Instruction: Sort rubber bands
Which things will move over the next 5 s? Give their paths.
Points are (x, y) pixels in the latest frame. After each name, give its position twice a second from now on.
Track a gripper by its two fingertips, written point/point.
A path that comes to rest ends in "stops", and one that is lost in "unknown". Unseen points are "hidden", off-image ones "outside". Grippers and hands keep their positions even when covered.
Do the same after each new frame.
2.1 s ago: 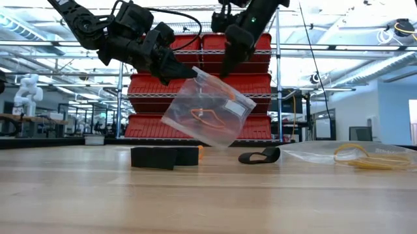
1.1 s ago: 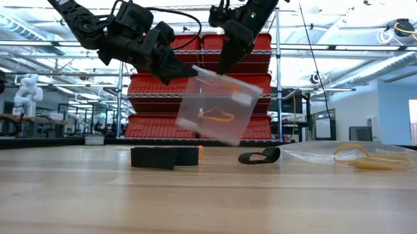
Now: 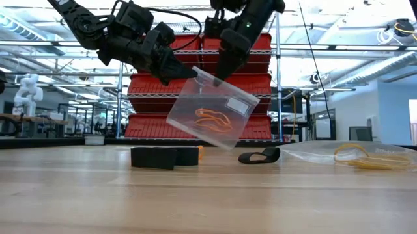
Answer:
orange rubber band: (214, 124) (204, 127) (214, 127) (216, 128) (217, 128) (217, 128) (216, 128) (216, 128) (216, 128) (216, 130) (220, 127)
orange rubber band: (214, 118) (205, 124) (215, 124) (217, 125) (218, 124) (218, 124) (217, 124) (216, 124) (217, 125) (217, 128) (222, 123)
orange rubber band: (198, 152) (198, 152) (198, 152) (198, 152) (204, 149) (215, 101) (225, 62) (228, 72) (225, 67) (225, 56) (221, 45)
robot's right gripper: (214, 85)/(214, 85) (208, 87)/(210, 89) (224, 51)/(225, 57) (206, 115)/(208, 119) (203, 157)/(201, 155) (205, 67)/(205, 67) (220, 65)/(220, 65) (214, 81)/(214, 81) (209, 77)/(212, 79) (216, 62)/(216, 62) (209, 41)/(209, 41)

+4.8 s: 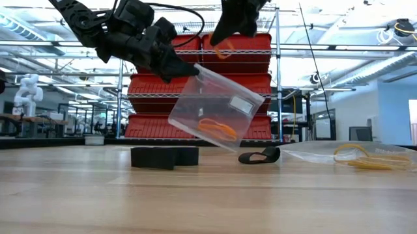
clear zip bag with orange bands: (216, 109) (223, 101) (223, 98) (220, 96) (216, 94) (216, 92) (219, 91) (219, 90) (222, 90) (220, 97) (210, 108)
orange rubber band: (217, 131) (225, 122) (224, 119) (224, 117) (224, 115) (224, 115) (224, 116) (221, 118) (223, 117) (222, 128) (217, 135)
orange rubber band: (218, 127) (227, 118) (225, 114) (225, 113) (225, 111) (225, 110) (225, 111) (222, 111) (224, 114) (223, 124) (219, 132)
orange rubber band: (222, 47) (220, 44) (219, 39) (225, 43) (231, 48) (234, 50) (232, 51) (230, 53) (231, 54) (229, 112) (224, 123)
robot's left gripper: (198, 73)/(198, 73) (202, 60)/(202, 60) (200, 56)/(200, 56) (199, 50)/(199, 50) (198, 46)/(198, 46) (197, 45)/(197, 45) (199, 43)/(199, 43) (201, 46)/(201, 46) (201, 53)/(201, 53) (201, 53)/(201, 53) (200, 58)/(200, 58)
robot's right gripper: (211, 43)/(211, 43) (208, 39)/(208, 39) (208, 32)/(208, 32) (215, 39)/(215, 39) (221, 48)/(221, 48) (221, 49)/(221, 49) (219, 48)/(219, 48) (215, 49)/(217, 56) (220, 43)/(222, 51) (222, 28)/(222, 28) (249, 56)/(249, 56)

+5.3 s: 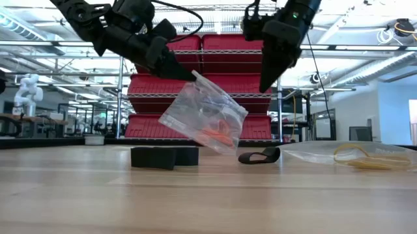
clear zip bag with orange bands: (205, 114) (211, 114) (218, 114) (235, 151) (235, 151) (239, 144) (246, 126) (240, 109) stops
orange rubber band: (214, 139) (212, 139) (210, 138) (214, 151) (214, 151) (210, 151) (215, 142) (216, 131) (219, 132) (218, 132) (215, 130)
orange rubber band: (216, 136) (215, 136) (213, 135) (216, 150) (216, 150) (212, 150) (217, 140) (218, 127) (220, 128) (220, 128) (216, 126)
orange rubber band: (221, 130) (220, 132) (218, 134) (219, 149) (219, 149) (215, 147) (218, 132) (215, 116) stops
robot's left gripper: (195, 79)/(195, 79) (198, 74)/(198, 74) (232, 91)/(232, 88) (231, 69)/(231, 59) (214, 83)/(214, 74) (212, 82)/(210, 74) (212, 81)/(210, 74) (212, 78)/(207, 67) (212, 71)/(205, 58) (217, 68)/(213, 58) (217, 64)/(216, 64)
robot's right gripper: (260, 91)/(260, 91) (260, 95)/(260, 95) (275, 106)/(275, 106) (262, 115)/(271, 121) (270, 154)/(283, 156) (259, 140)/(260, 140) (250, 97)/(250, 97) (246, 70)/(246, 70) (252, 73)/(252, 73) stops

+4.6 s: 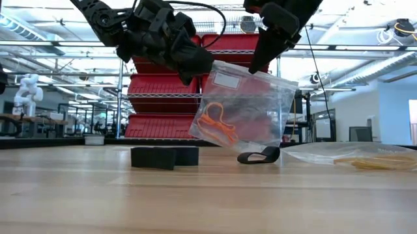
clear zip bag with orange bands: (243, 109) (242, 109) (244, 107) (246, 106) (247, 105) (244, 109) (246, 113) (265, 120) (259, 118) (258, 118) (250, 107)
orange rubber band: (218, 131) (214, 129) (217, 129) (219, 129) (220, 130) (217, 133) (217, 137) (238, 144) (233, 143) (232, 142) (227, 133)
orange rubber band: (219, 127) (216, 125) (218, 125) (221, 125) (222, 126) (219, 129) (219, 134) (240, 141) (235, 140) (234, 139) (229, 129)
orange rubber band: (216, 116) (214, 114) (216, 115) (219, 115) (221, 116) (218, 120) (218, 124) (238, 133) (234, 131) (233, 131) (227, 122)
wide black rubber band: (259, 156) (259, 156) (263, 156) (268, 156) (271, 157) stops
clear zip bag with yellow bands: (354, 156) (354, 156) (354, 156) (354, 156) (354, 156) (354, 156) (354, 156) (373, 157) stops
robot's left gripper: (217, 68)/(214, 60) (217, 64)/(216, 64) (217, 62)/(217, 62) (217, 61)/(217, 61) (218, 61)/(218, 60) (217, 66)/(217, 66) (216, 69)/(216, 69) (215, 68)/(215, 67) (221, 74)/(217, 67) (227, 81)/(224, 74) (230, 74)/(229, 72)
robot's right gripper: (250, 72)/(250, 72) (248, 69)/(248, 69) (222, 44)/(226, 50) (222, 52)/(224, 58) (221, 63)/(221, 63) (235, 72)/(235, 73) (265, 86)/(265, 86) (280, 89)/(280, 89) (275, 87)/(275, 88) (274, 87)/(274, 87) (265, 75)/(265, 75)

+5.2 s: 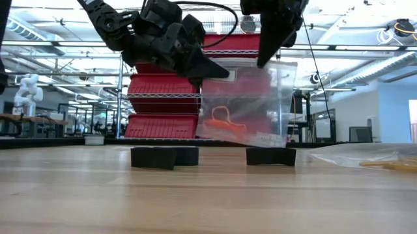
clear zip bag with orange bands: (246, 103) (244, 105) (241, 109) (230, 130) (227, 152) stops
orange rubber band: (225, 129) (223, 130) (219, 132) (211, 146) (217, 153) stops
orange rubber band: (227, 125) (224, 127) (221, 129) (213, 143) (219, 152) stops
orange rubber band: (225, 118) (223, 120) (219, 122) (213, 138) (218, 151) stops
empty clear zip bag: (149, 149) (149, 149) (149, 149) (149, 149) (149, 149) (149, 149) (149, 149) (150, 149) (165, 127) (181, 113) (189, 110)
robot's left gripper: (228, 77)/(228, 77) (226, 80)/(226, 80) (226, 84)/(226, 84) (224, 90)/(225, 87) (181, 98)/(180, 97) (134, 127)/(129, 130) (134, 146)/(128, 151) (136, 152)/(136, 152) (145, 110)/(145, 110) (160, 93)/(160, 93) (163, 90)/(163, 90)
robot's right gripper: (260, 65)/(260, 66) (283, 74)/(283, 74) (289, 75)/(289, 75) (282, 74)/(284, 74) (264, 68)/(267, 71) (251, 62)/(254, 65) (251, 62)/(254, 65) (252, 62)/(254, 65) (239, 82)/(239, 84) (191, 70)/(196, 72) (181, 93)/(182, 93)

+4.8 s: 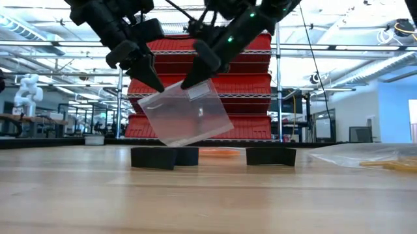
empty clear zip bag: (186, 113) (194, 107) (198, 79) (203, 51) (197, 39) (194, 38) (193, 39) (190, 45) (188, 57) (190, 66) (185, 74)
robot's left gripper: (161, 91)/(161, 91) (165, 82)/(165, 82) (164, 30)/(163, 28) (152, 27)/(149, 24) (147, 13)/(143, 9) (155, 18)/(152, 13) (155, 12)/(153, 9) (155, 21)/(155, 21) (157, 31)/(157, 31) (159, 35)/(159, 35) (160, 36)/(160, 36)
robot's right gripper: (182, 86)/(186, 86) (180, 82)/(180, 82) (182, 75)/(182, 75) (195, 23)/(195, 23) (190, 3)/(190, 3) (188, 0)/(188, 0) (189, 3)/(189, 3) (190, 10)/(192, 13) (168, 10)/(173, 17) (157, 23)/(161, 27) (168, 36)/(168, 36)

